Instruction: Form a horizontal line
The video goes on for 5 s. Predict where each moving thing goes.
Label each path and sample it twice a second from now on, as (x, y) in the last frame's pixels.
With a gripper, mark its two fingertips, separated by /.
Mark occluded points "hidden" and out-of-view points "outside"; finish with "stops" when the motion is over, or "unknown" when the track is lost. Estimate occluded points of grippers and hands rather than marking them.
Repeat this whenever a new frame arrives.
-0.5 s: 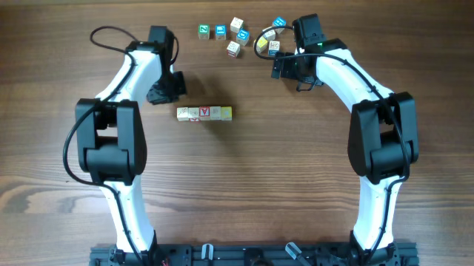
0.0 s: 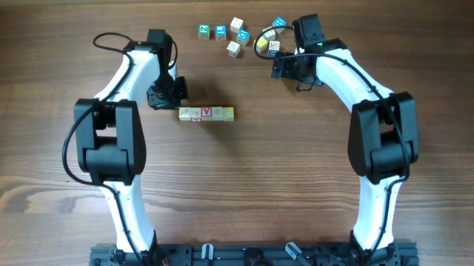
robot's left gripper: (178, 108)/(178, 108) (154, 95)/(185, 90) (138, 96)/(169, 87) (138, 96)/(169, 87) (138, 96)/(169, 87) (138, 96)/(169, 87) (138, 96)/(169, 87) (138, 96)/(169, 87) (138, 96)/(169, 87) (121, 67)/(156, 56) (67, 86)/(115, 70)
robot's right gripper: (277, 70)/(308, 75) (277, 70)/(308, 75) (277, 70)/(308, 75) (277, 70)/(308, 75) (328, 1)/(376, 9) (395, 128)/(449, 141) (379, 130)/(425, 125) (339, 136)/(378, 134) stops

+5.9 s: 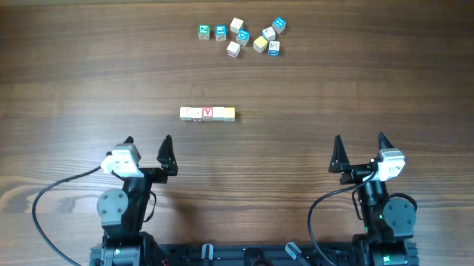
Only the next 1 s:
robot's left gripper: (133, 138)/(168, 137) (123, 141)/(163, 141) (123, 141)/(163, 141)

